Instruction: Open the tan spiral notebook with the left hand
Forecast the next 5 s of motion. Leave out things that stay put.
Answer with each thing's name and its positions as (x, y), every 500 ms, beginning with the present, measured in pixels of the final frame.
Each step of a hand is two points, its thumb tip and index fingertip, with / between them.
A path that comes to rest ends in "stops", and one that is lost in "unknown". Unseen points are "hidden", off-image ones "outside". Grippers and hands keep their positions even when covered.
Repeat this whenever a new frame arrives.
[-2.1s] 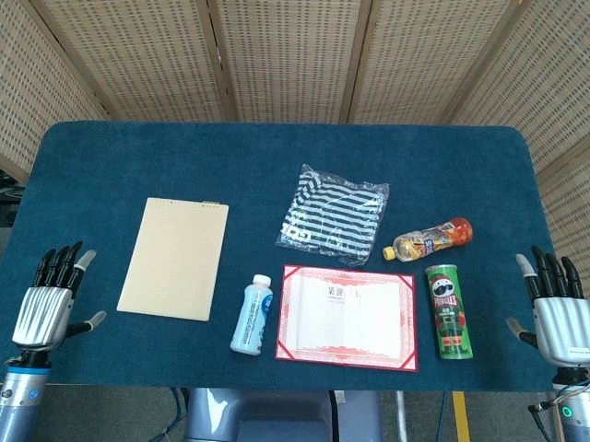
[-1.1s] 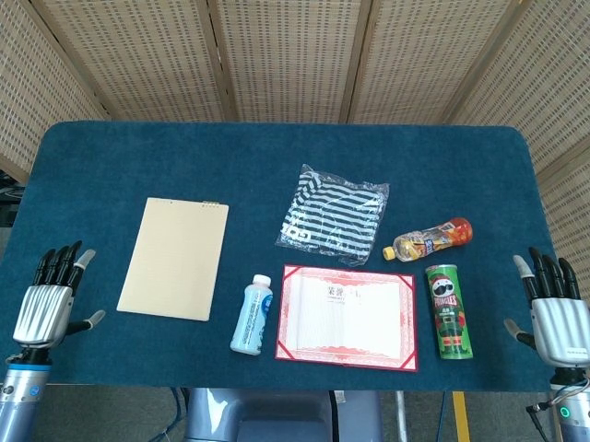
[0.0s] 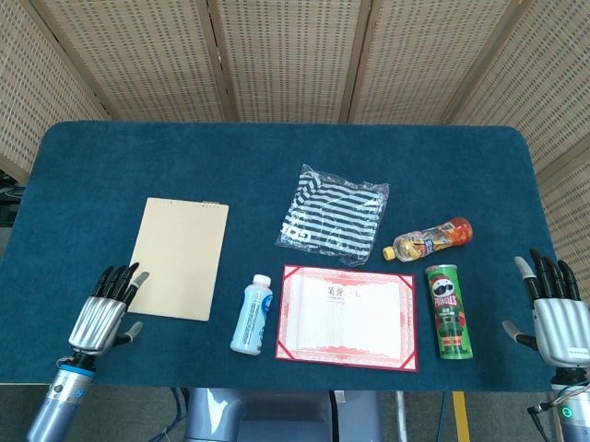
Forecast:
tan spiral notebook: (174, 258) (174, 258) (175, 257) (175, 256) (176, 254) (178, 247) (179, 238) (181, 229) (182, 224) (182, 219) (182, 215)
left robot hand: (141, 324)/(147, 274) (150, 323)/(159, 278) (157, 316)/(167, 273) (164, 312)/(174, 271) (167, 310)/(176, 271) (169, 302)/(178, 265) (170, 289)/(179, 254) (170, 280)/(179, 247) (170, 273)/(181, 241) (169, 262)/(179, 229) (169, 257)/(177, 221)

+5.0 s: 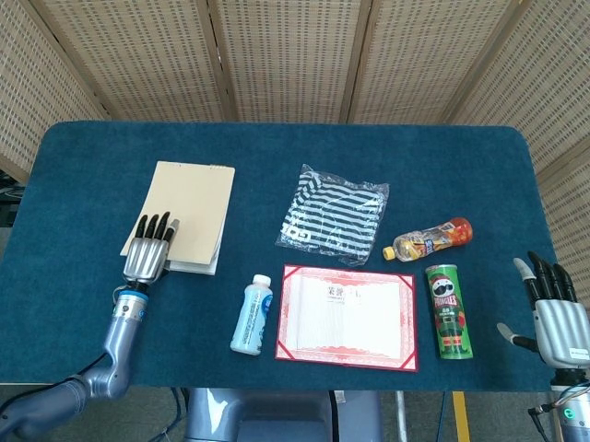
tan spiral notebook: (182, 215) (182, 212) (181, 212) (178, 214) (174, 217) (172, 222) (170, 230) (167, 244) (167, 256) (166, 270) (164, 289)
left robot hand: (169, 257)/(177, 221) (166, 252)/(172, 215) (164, 247)/(169, 222) (160, 243)/(163, 227) (154, 244)/(158, 227) (152, 249)/(156, 232) (154, 259)/(159, 242) (155, 271)/(161, 257) (155, 284)/(161, 270) (154, 302)/(161, 287) (147, 323)/(155, 307)

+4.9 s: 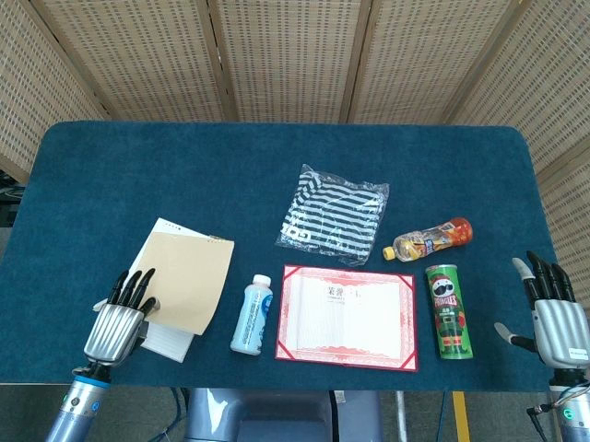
tan spiral notebook: (165, 285) (160, 304) (156, 320) (153, 332) (153, 331) (154, 328) (156, 322) (158, 313) (162, 302) (168, 290) (174, 281)
left robot hand: (148, 319)/(157, 303) (140, 342)/(150, 324) (135, 362)/(146, 342) (129, 372)/(141, 350) (132, 337)/(143, 317) (142, 297)/(150, 280) (148, 265)/(155, 250) (152, 235)/(158, 217) (159, 213)/(164, 194) (166, 196)/(172, 178) (172, 185)/(178, 164)

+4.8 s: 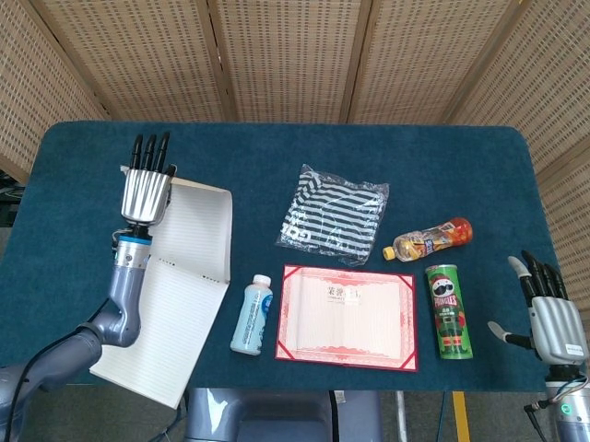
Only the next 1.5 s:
tan spiral notebook: (171, 282) (177, 280) (188, 272) (191, 270)
left robot hand: (171, 186)/(176, 168) (175, 183)/(180, 159) (174, 193)/(180, 154) (173, 204)/(175, 157)

